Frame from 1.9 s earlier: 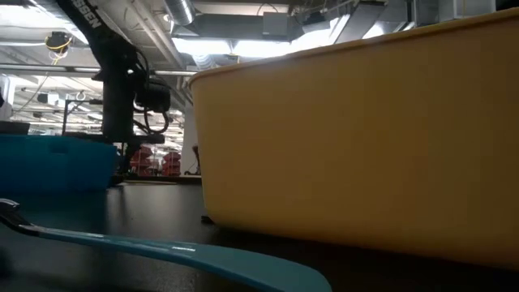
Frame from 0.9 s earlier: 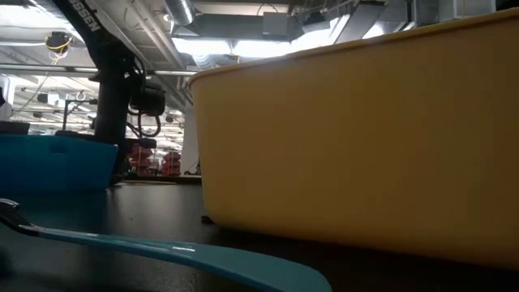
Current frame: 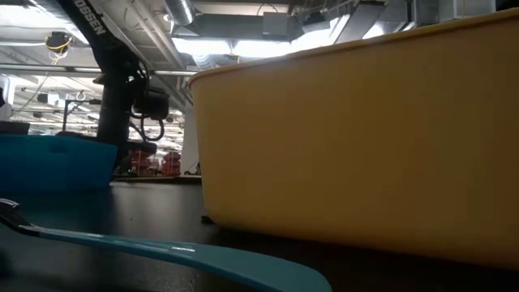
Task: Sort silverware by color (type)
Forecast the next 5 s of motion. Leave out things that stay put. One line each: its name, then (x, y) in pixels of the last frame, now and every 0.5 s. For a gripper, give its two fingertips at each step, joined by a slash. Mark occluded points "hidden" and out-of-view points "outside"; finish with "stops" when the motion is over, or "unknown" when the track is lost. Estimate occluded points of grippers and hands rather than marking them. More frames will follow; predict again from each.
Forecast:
wooden utensil: (144, 178) (161, 163) (211, 134) hidden hidden hidden hidden hidden hidden hidden hidden
left gripper: (105, 180)/(111, 180) (139, 168)/(145, 168) (203, 135)/(208, 134) (236, 112)/(242, 110) (234, 107)/(241, 106) (231, 105)/(237, 104) (236, 105)/(242, 104) (239, 104)/(246, 102) (246, 101)/(254, 99) (245, 101)/(259, 97) (244, 101)/(263, 96)
right gripper: outside outside outside outside (361, 38)/(376, 43) (289, 38)/(303, 48) (273, 64)/(290, 71) (271, 86)/(287, 92) (274, 94)/(282, 96) stops

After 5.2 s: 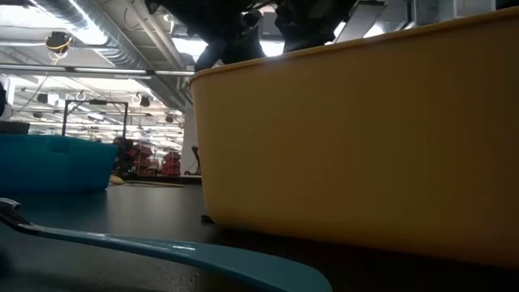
left gripper: (243, 101)/(265, 96) (240, 101)/(266, 97) (232, 105)/(257, 100) (232, 105)/(257, 100) (232, 105)/(257, 100) (232, 105)/(255, 101) (232, 111)/(251, 106) (214, 126)/(226, 122) (176, 151)/(179, 148) (141, 172)/(146, 169) (129, 184)/(134, 181)
right gripper: (277, 93)/(282, 94) (327, 84)/(332, 85) (414, 75)/(419, 75) (478, 73)/(484, 74) outside outside outside outside outside (470, 39)/(485, 41) (401, 42)/(415, 47)

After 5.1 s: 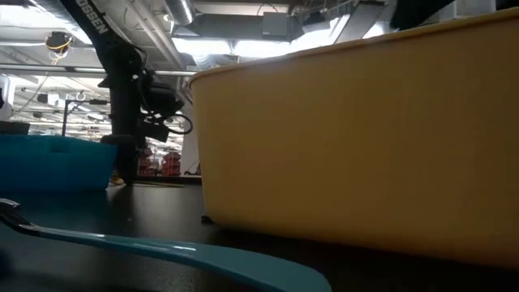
wooden utensil: (144, 183) (144, 183) (172, 178) hidden hidden hidden hidden hidden hidden hidden hidden
left gripper: (128, 186)/(133, 183) (129, 185)/(133, 184) (158, 178)/(163, 177) (198, 150)/(203, 149) (222, 121)/(228, 119) (230, 108)/(237, 107) (233, 107)/(239, 105) (233, 107)/(239, 105) (232, 108)/(242, 105) (231, 109)/(245, 105) (229, 110)/(250, 105)
right gripper: (384, 43)/(397, 48) (321, 62)/(338, 67) (293, 85)/(312, 89) (273, 103)/(293, 107) (260, 110)/(280, 114) (252, 109)/(271, 113) (251, 109)/(269, 113) (253, 109)/(266, 113) (255, 110)/(265, 113) stops

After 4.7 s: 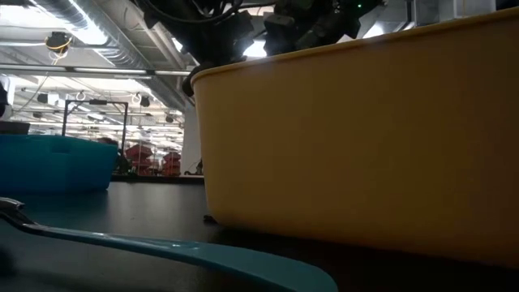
wooden utensil: hidden hidden hidden hidden (450, 15) (461, 11) hidden hidden hidden hidden hidden
left gripper: (231, 109)/(246, 105) (229, 110)/(252, 104) (233, 102)/(257, 96) (242, 77)/(264, 73) (227, 75)/(244, 71) (221, 64)/(232, 62) (198, 45)/(216, 43) (189, 38)/(211, 36) (189, 38)/(211, 36) (191, 37)/(212, 35) outside
right gripper: (258, 111)/(264, 113) (258, 111)/(264, 113) (265, 109)/(271, 110) (305, 92)/(311, 94) (378, 59)/(385, 60) (423, 36)/(429, 37) outside outside outside outside outside

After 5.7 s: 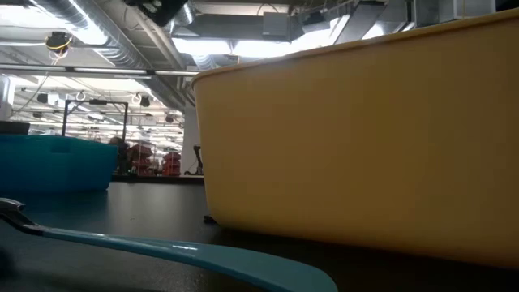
teal-handled metal utensil: (170, 251) (170, 251) (170, 251) (170, 251) (164, 249) (139, 235) (123, 226) (109, 218) hidden hidden hidden
left gripper: outside outside outside (8, 195)/(60, 195) (2, 223)/(43, 223) (11, 232)/(42, 227) (13, 225)/(38, 220) (12, 216)/(32, 213) outside outside outside

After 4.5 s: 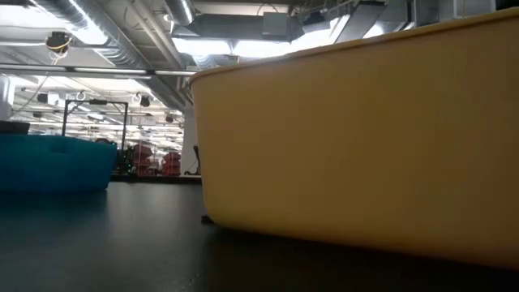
left gripper: outside outside outside (20, 157)/(30, 158) (8, 168)/(22, 168) (18, 161)/(37, 162) (71, 131)/(87, 132) (132, 106)/(140, 104) (130, 144)/(136, 141) (118, 149)/(124, 145) (122, 137)/(127, 134)

